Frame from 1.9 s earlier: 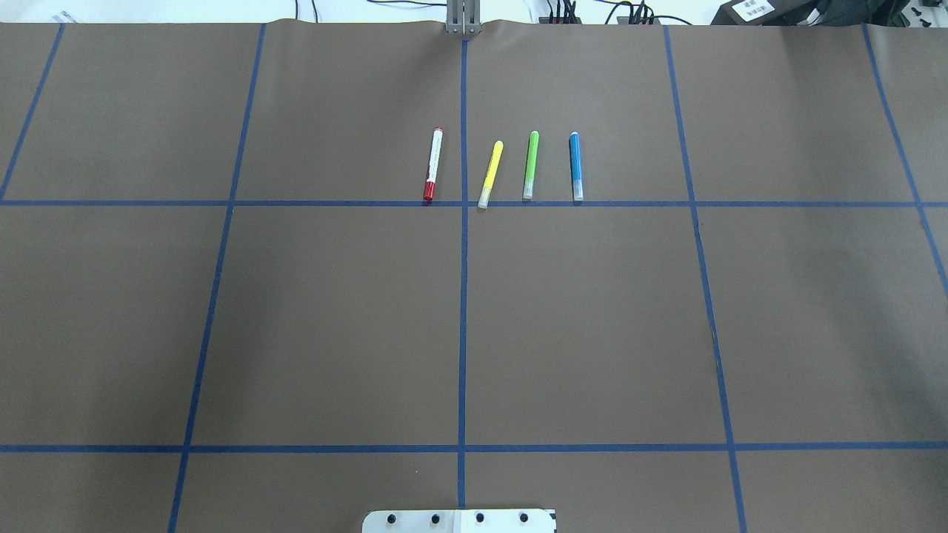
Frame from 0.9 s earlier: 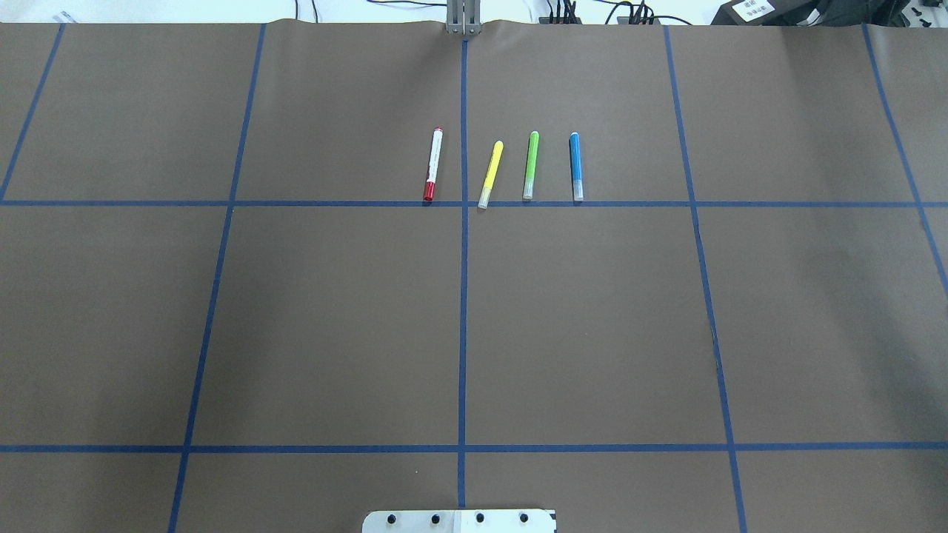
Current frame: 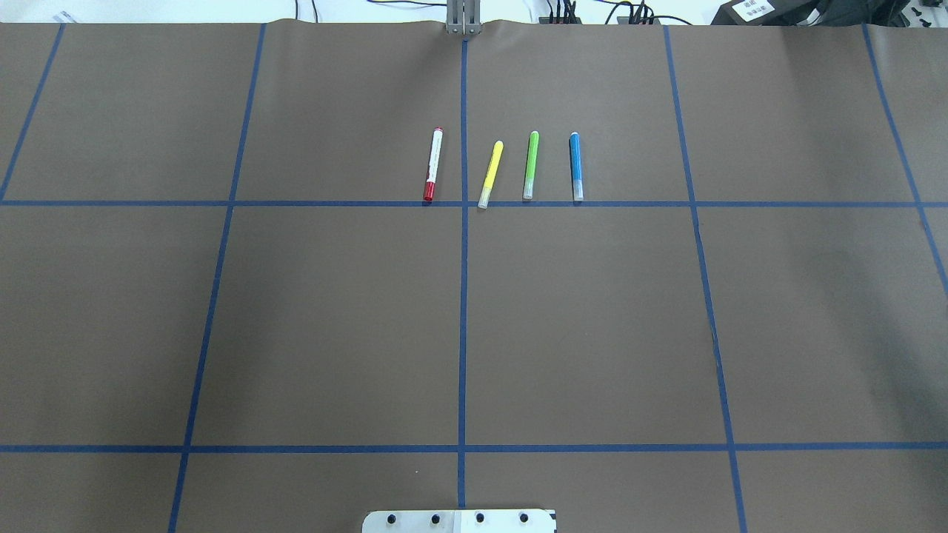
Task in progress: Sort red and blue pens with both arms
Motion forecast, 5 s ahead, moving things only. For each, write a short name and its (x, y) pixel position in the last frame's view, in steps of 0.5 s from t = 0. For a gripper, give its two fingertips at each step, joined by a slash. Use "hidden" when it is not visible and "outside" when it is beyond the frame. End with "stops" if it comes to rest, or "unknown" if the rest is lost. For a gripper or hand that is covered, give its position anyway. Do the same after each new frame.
white pen with red cap: (432, 164) (432, 164) (432, 164) (432, 164) (432, 164) (432, 164) (432, 164) (433, 163) (433, 159) (434, 155) (394, 141)
robot's left gripper: outside outside outside (150, 181)/(202, 188) (283, 186)/(333, 194) (371, 176)/(417, 186) (407, 171)/(449, 183) (417, 180)/(450, 191) (422, 188)/(448, 197) (431, 192)/(440, 195) (392, 166)/(401, 167)
robot's right gripper: outside (942, 241)/outside (897, 245)/(938, 222) (889, 244)/(931, 222) (880, 245)/(921, 222) (871, 242)/(911, 218) (866, 240)/(906, 216) (861, 241)/(901, 218) (860, 243)/(900, 219) (860, 243)/(900, 220) (856, 235)/(898, 213)

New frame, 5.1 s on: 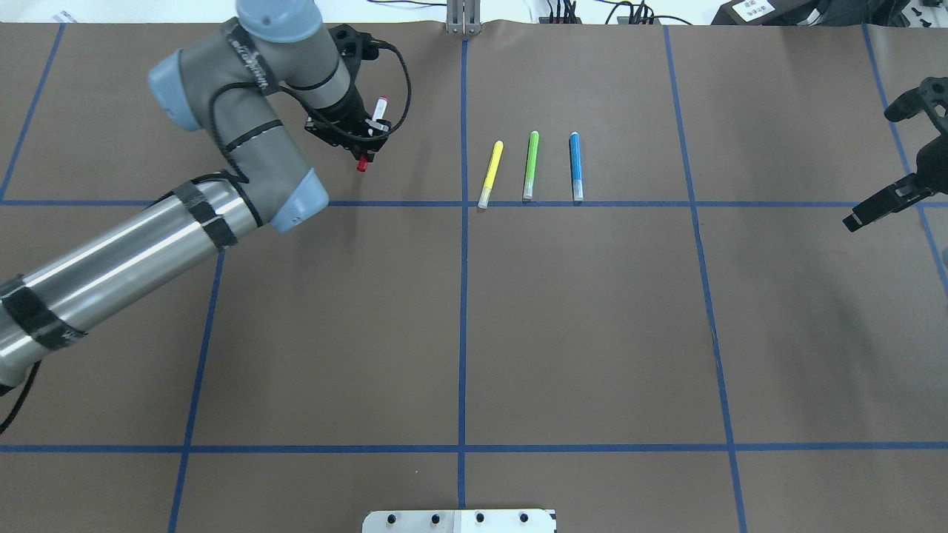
white pen with red cap: (372, 135) (229, 118) (18, 123) hidden hidden hidden hidden hidden hidden hidden hidden
robot's left gripper: (364, 164)/(373, 165) (226, 150)/(235, 151) outside/(6, 163) outside outside outside outside outside outside outside outside
robot's right gripper: (849, 226)/(893, 205) (804, 202)/(852, 186) (781, 198)/(828, 183) (745, 196)/(793, 184) (725, 206)/(773, 195) (692, 207)/(741, 199) (652, 200)/(702, 197) (630, 199)/(681, 196) (626, 201)/(677, 198) (619, 198)/(670, 196) (596, 190)/(647, 188)

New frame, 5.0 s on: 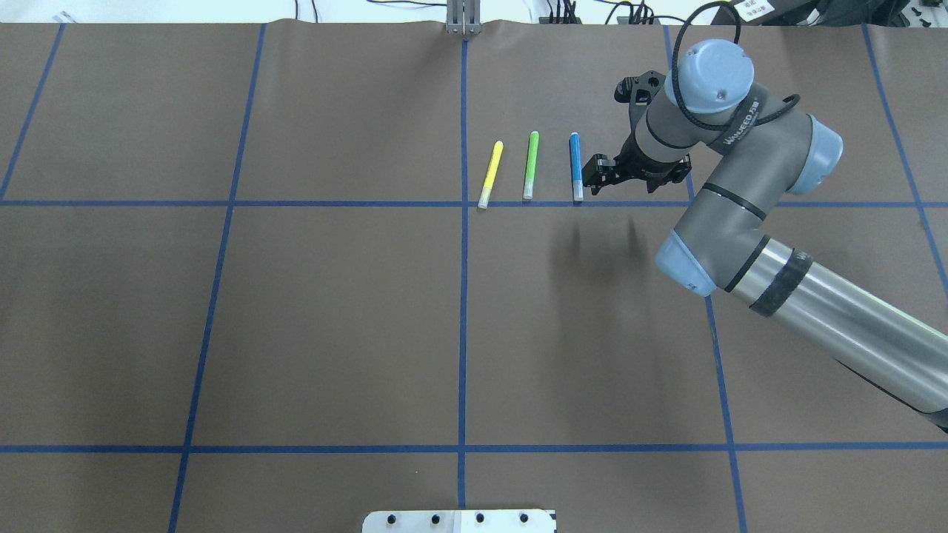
blue pen: (576, 166) (576, 166) (576, 166) (576, 166) (576, 166) (579, 165) (615, 152) (717, 142) (841, 159) (924, 170) hidden
robot's right gripper: (596, 190)/(647, 188) (575, 178)/(625, 183) (566, 174)/(612, 181) (562, 182)/(602, 188) (562, 192)/(588, 196) (572, 194)/(582, 195) (593, 178)/(602, 180) (717, 162)/(726, 163) (863, 180)/(873, 179) outside outside

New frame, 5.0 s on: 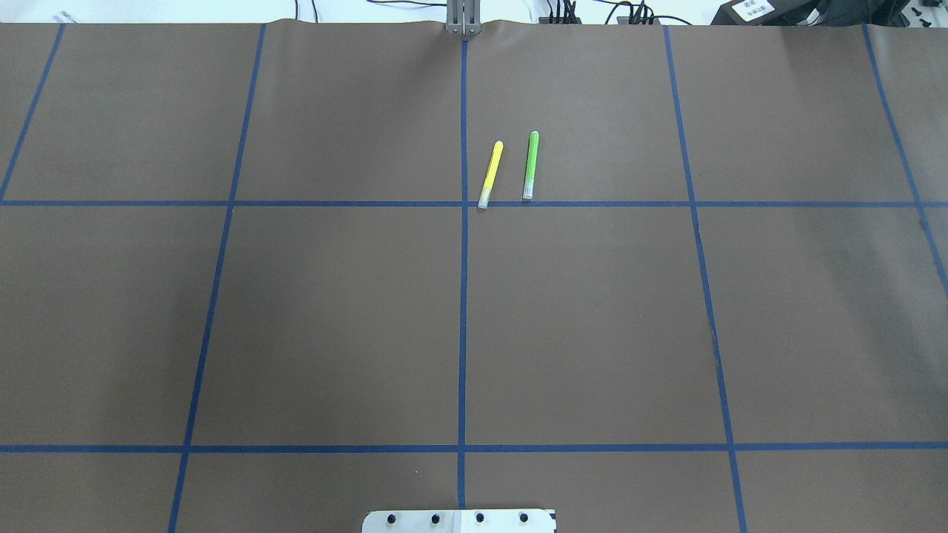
robot's left gripper: outside outside/(29, 144) outside/(36, 139) outside/(43, 137) outside/(44, 134) outside/(42, 130) outside/(40, 130) outside/(34, 137) outside/(27, 147) outside/(7, 157) outside

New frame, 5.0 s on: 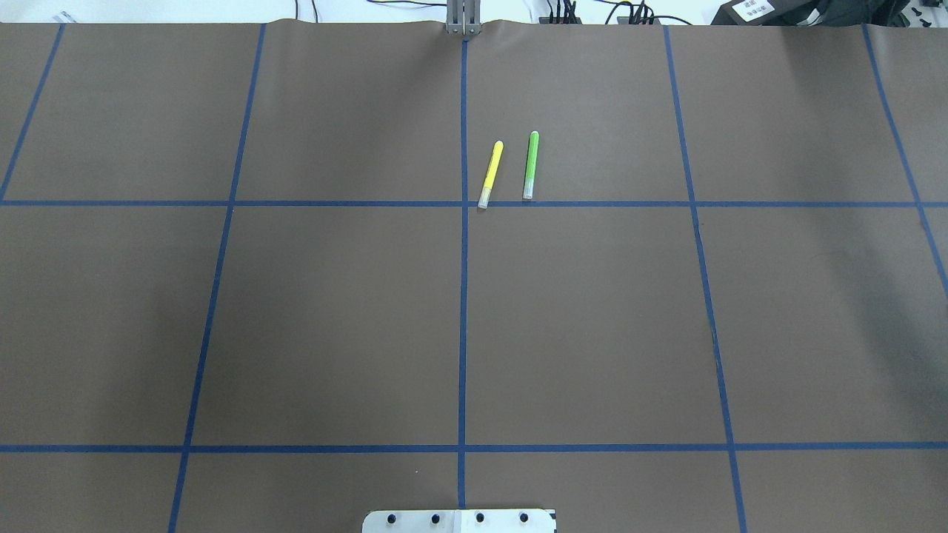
robot's left gripper: outside outside outside outside outside outside outside outside outside stops
robot's right gripper: outside (942, 155)/outside (932, 164)/outside (924, 172)/outside (916, 178)/outside (913, 180)/outside (910, 182)/outside (909, 185)/outside (907, 189)/outside (905, 193)/outside (903, 198)/outside

